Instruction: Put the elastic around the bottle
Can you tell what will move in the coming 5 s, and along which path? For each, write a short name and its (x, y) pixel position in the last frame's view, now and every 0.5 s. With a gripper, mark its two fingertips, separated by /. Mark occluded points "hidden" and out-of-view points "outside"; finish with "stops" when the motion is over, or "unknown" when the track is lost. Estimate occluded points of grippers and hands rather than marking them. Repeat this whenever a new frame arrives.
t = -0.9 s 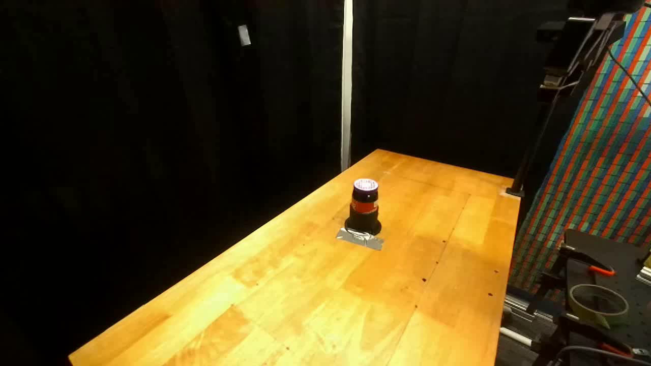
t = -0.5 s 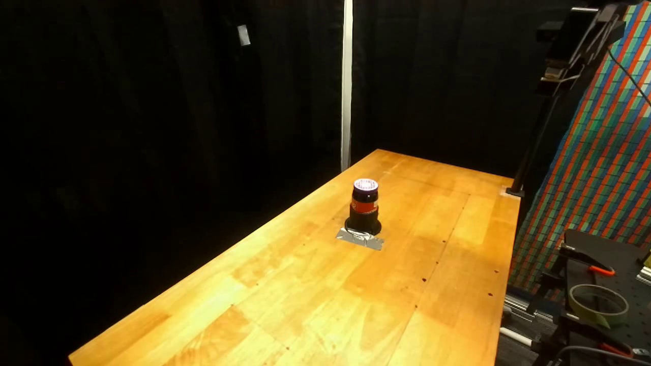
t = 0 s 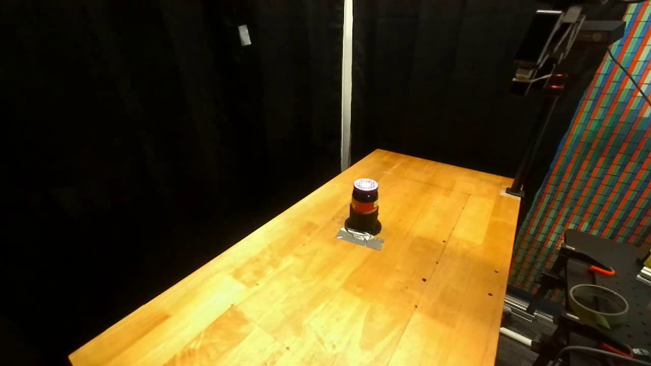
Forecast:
thin elastic band: (531, 80) (438, 105) (401, 131) (368, 157) (352, 173) (355, 180) (361, 183) (365, 185) (369, 188) (373, 193) (375, 198)
gripper: (533, 87)/(515, 95) (443, 107)/(421, 119) (391, 141)/(367, 153) (368, 161)/(344, 172) (364, 178)/(338, 187) (369, 182)/(343, 191) (375, 186)/(349, 195) (380, 190)/(354, 197) (382, 192)/(356, 201) (389, 192)/(364, 204) (390, 202)/(373, 210)

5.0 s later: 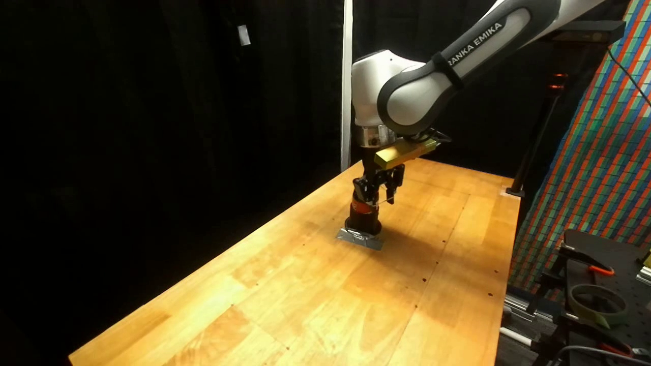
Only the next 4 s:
gripper: (390, 202)/(373, 210) (388, 208)/(387, 209) (384, 206)/(382, 207) (381, 205)/(380, 205) (382, 199)/(380, 200) (382, 191)/(380, 191) stops

